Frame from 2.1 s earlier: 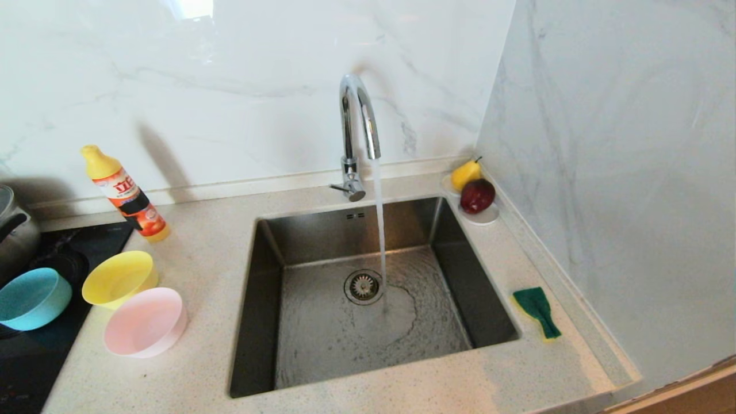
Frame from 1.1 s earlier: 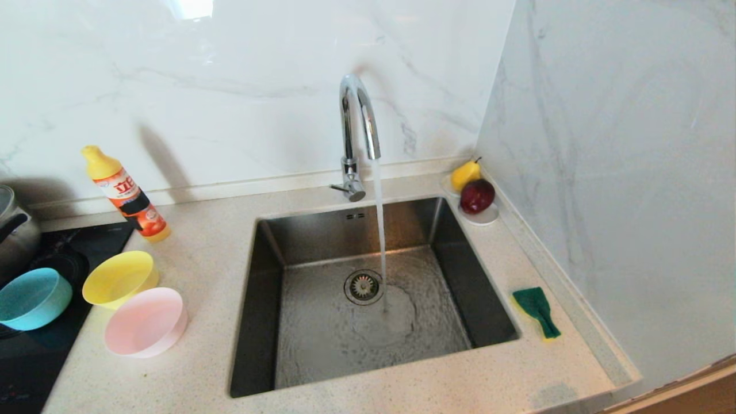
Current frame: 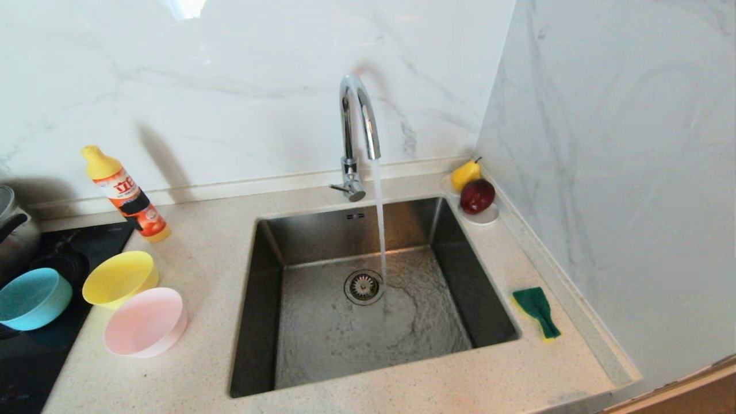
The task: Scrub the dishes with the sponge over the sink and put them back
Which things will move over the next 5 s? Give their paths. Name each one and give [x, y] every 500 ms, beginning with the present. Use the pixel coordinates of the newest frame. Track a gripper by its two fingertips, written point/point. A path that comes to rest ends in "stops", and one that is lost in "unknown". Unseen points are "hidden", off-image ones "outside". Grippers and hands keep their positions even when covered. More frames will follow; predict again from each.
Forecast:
robot's left gripper: outside outside outside outside [183, 192]/[183, 192] [297, 205]/[298, 205] [324, 215]/[324, 215] [332, 205]/[333, 204] [336, 211]/[337, 210] [337, 202]/[337, 202] [337, 195]/[337, 195]

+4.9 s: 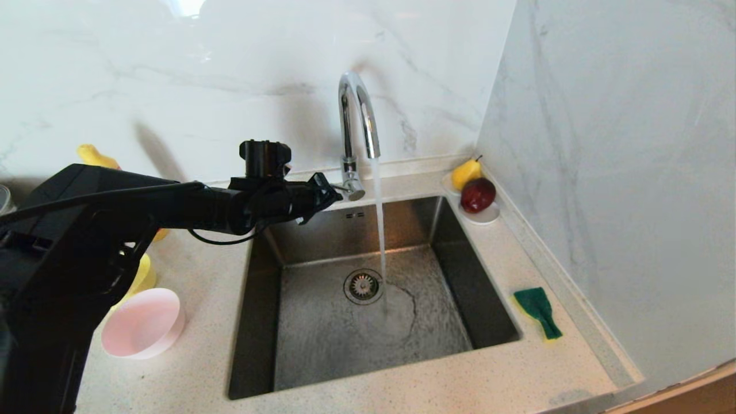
robot's left gripper: [337, 197]/[337, 197] [339, 188]/[339, 188] [335, 188]/[335, 188] [326, 186]/[327, 186] [326, 196]/[327, 196] [326, 183]/[326, 183] [329, 182]/[329, 182] [332, 183]/[332, 183] [331, 184]/[331, 183] [330, 182]/[330, 182] [329, 176]/[330, 176]

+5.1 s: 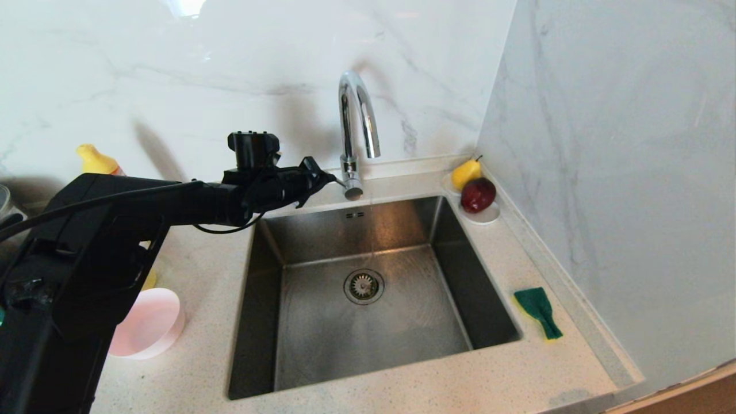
robot's left gripper: [330, 178]/[330, 177] [330, 181]/[331, 181] [329, 187]/[330, 186] [338, 175]/[338, 174] [340, 178]/[340, 177] [334, 184]/[334, 184] [327, 180]/[328, 180] [322, 173]/[323, 173] [318, 158]/[318, 158] [305, 107]/[306, 107] [181, 104]/[182, 104]

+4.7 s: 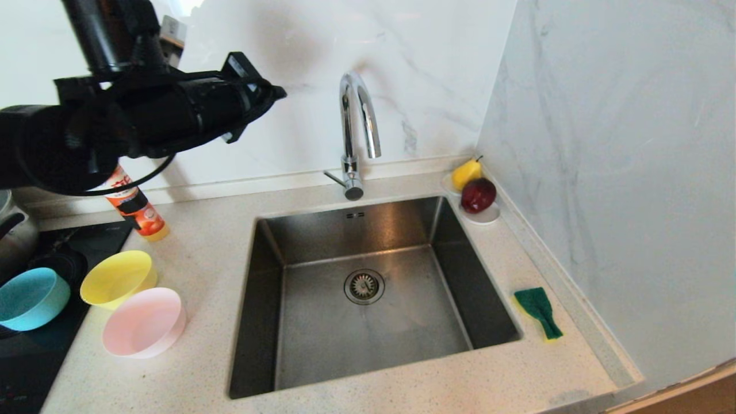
robot's left gripper: [282, 95]/[282, 95] [103, 124]/[104, 124] outside outside outside outside outside outside outside/[0, 321] [8, 354]/[67, 302] [44, 321]/[97, 275]

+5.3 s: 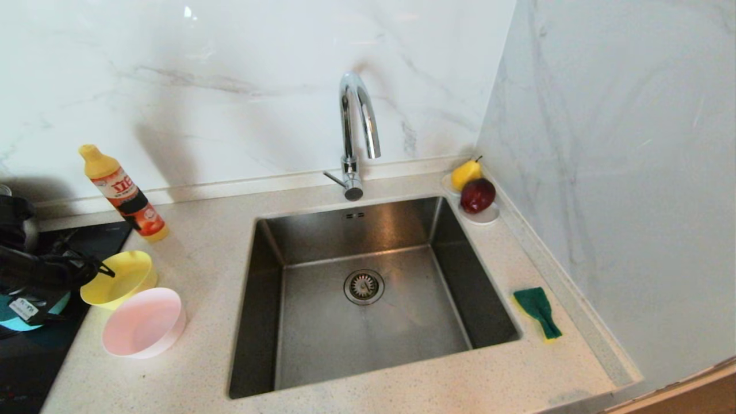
yellow bowl: [120, 281] [120, 281] [120, 281] [123, 277] [126, 264] [108, 245] [105, 273] [110, 292] [116, 305] [122, 318] [126, 322]
robot's left gripper: [61, 319]/[110, 274] [79, 308]/[124, 265] [92, 309]/[136, 267] [101, 308]/[136, 275] [115, 288]/[116, 287] [84, 268]/[84, 268] [79, 293]/[80, 292] [80, 322]/[81, 322] [82, 342]/[82, 341] [91, 343]/[92, 343] [92, 340]/[92, 340]

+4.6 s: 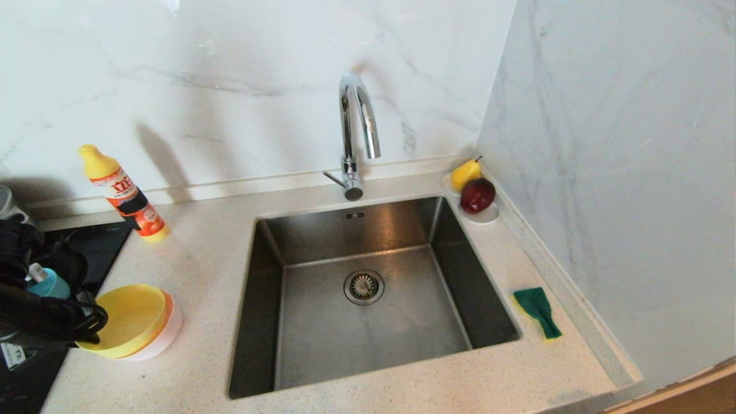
robot's left gripper: [92, 343]/[93, 342] [91, 341]/[94, 339] [67, 342]/[110, 314] [48, 294]/[73, 278] [17, 280]/[18, 279] outside/[8, 279] outside/[8, 292] outside/[14, 303] outside/[23, 315] outside/[17, 325] outside

